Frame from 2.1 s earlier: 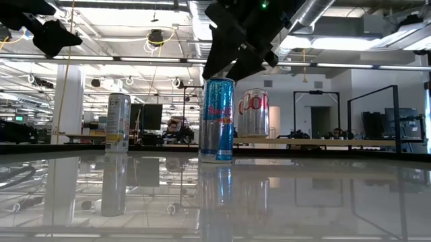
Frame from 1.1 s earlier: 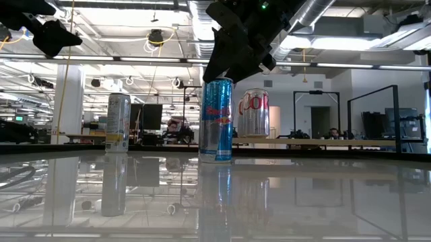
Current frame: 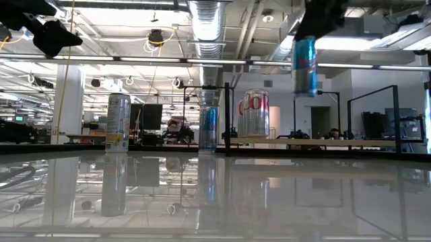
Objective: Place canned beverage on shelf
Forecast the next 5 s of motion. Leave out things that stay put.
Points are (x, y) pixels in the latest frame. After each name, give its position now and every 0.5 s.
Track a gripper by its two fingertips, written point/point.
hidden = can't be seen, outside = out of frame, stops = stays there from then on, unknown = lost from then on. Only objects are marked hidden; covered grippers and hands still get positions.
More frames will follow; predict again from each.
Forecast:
blue and silver Red Bull can: (304, 67) (286, 90) (283, 109) (279, 116) stops
robot's left gripper: (82, 38)/(56, 12) (82, 38)/(56, 12) (82, 38)/(56, 12) (83, 38)/(58, 13) (83, 38)/(58, 13) (82, 38)/(57, 12) (82, 38)/(57, 12) (82, 38)/(57, 12) (82, 38)/(55, 12) (101, 18)/outside (152, 32)/(154, 22)
robot's right gripper: (294, 41)/(302, 46) (278, 69)/(285, 73) (275, 88)/(281, 91) (272, 96)/(278, 99) (272, 96)/(278, 100) (273, 97)/(280, 101) (268, 64)/(276, 70) (265, 8)/(266, 26) outside outside (327, 1)/(312, 30)

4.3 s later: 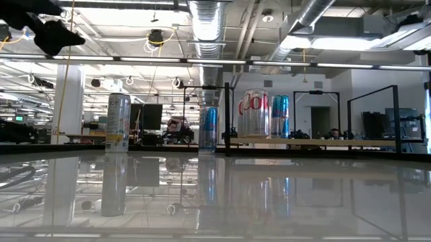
blue and silver Red Bull can: (208, 130) (208, 130) (208, 130) (208, 130) (208, 130) (207, 130) (205, 130) (204, 130) (207, 126) (198, 88) (207, 84)
robot's left gripper: (85, 37)/(63, 12) (130, 12)/outside (182, 71)/(190, 67) (211, 91)/(220, 90) (206, 104)/(217, 107) (201, 108)/(213, 110) (200, 109)/(213, 110) (201, 112)/(210, 112) (205, 106)/(213, 104) (202, 64)/(204, 57) (215, 50)/(207, 36)
robot's right gripper: outside outside/(319, 9) (313, 38)/(303, 54) (310, 57)/(299, 66) (311, 57)/(300, 68) (310, 56)/(300, 67) (310, 56)/(300, 67) (310, 56)/(300, 67) (310, 56)/(300, 67) (309, 55)/(300, 67) (307, 47)/(297, 63)

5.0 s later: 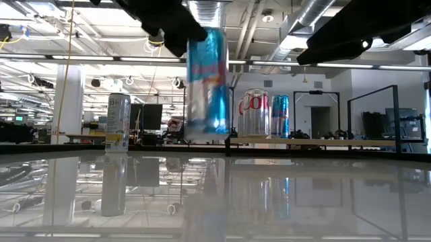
blue and silver Red Bull can: (207, 84) (218, 100) (220, 107) (219, 108) (219, 108) (219, 108) (219, 108) (219, 108) (218, 108) (220, 109) (219, 84)
robot's left gripper: (215, 50)/(207, 36) (229, 66)/(221, 52) (230, 62)/(218, 47) (242, 28)/outside (215, 30)/outside (224, 39)/(234, 6) (223, 57)/(230, 29) (231, 74)/(241, 55) (226, 68)/(232, 53) (227, 72)/(232, 59) (227, 41)/(231, 24)

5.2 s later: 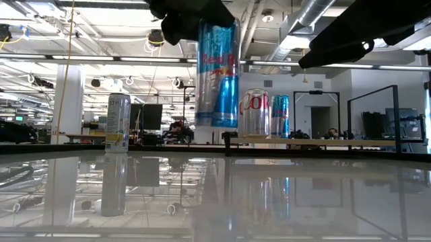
blue and silver Red Bull can: (218, 72) (245, 72) (273, 72) (301, 72) (297, 91) (293, 106) (293, 107) (293, 109) stops
robot's left gripper: (227, 36)/(230, 20) (231, 45)/(236, 32) (271, 21)/(279, 8) (301, 48)/(309, 41) (300, 76)/(307, 73) (295, 81)/(302, 80) (295, 85)/(301, 83) (295, 87)/(302, 84) (295, 88)/(302, 84) (294, 87)/(302, 83) (275, 51)/(282, 46)
robot's right gripper: (310, 50)/(300, 66) (309, 51)/(299, 66) (337, 2)/(325, 20) outside/(334, 4) (336, 4)/(338, 16) (335, 6)/(338, 16) (335, 6)/(338, 16) (336, 7)/(338, 17) (336, 8)/(338, 17) (336, 8)/(338, 18) (338, 11)/(340, 23)

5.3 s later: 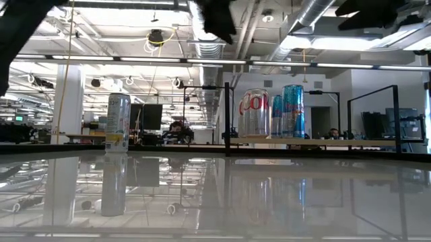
white Celsius can: (118, 123) (118, 123) (118, 123) (118, 123) (118, 123) (117, 123) (133, 114) (149, 105) (149, 81) (140, 81) (149, 89)
robot's left gripper: (233, 43)/(236, 35) (163, 38)/(163, 26) (120, 50)/(129, 47) (121, 89)/(133, 87) (123, 104)/(136, 101) (114, 105)/(127, 103) (119, 104)/(128, 103) (142, 95)/(147, 87) (158, 41)/(147, 18) (145, 52)/(120, 28) (150, 58)/(114, 23)
robot's right gripper: (335, 15)/(338, 28) (309, 17)/(316, 33) (286, 37)/(296, 47) (284, 50)/(289, 60) (285, 50)/(289, 59) (285, 50)/(289, 59) (285, 50)/(289, 59) (285, 49)/(289, 59) (283, 17)/(284, 39) outside/(254, 27) outside/(255, 27)

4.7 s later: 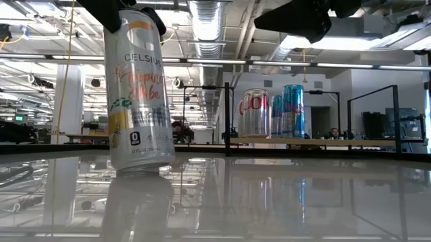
white Celsius can: (138, 91) (156, 87) stops
robot's left gripper: (146, 54)/(120, 30) (151, 59)/(115, 23) (135, 67)/(103, 42) (114, 30)/(99, 10) (84, 33)/(56, 2) (80, 27)/outside stops
robot's right gripper: outside/(254, 26) outside/(255, 30) outside/(240, 7) outside outside outside/(160, 16) outside/(156, 24) outside/(150, 8) outside/(156, 25) outside/(157, 32) (162, 8)/(161, 40)

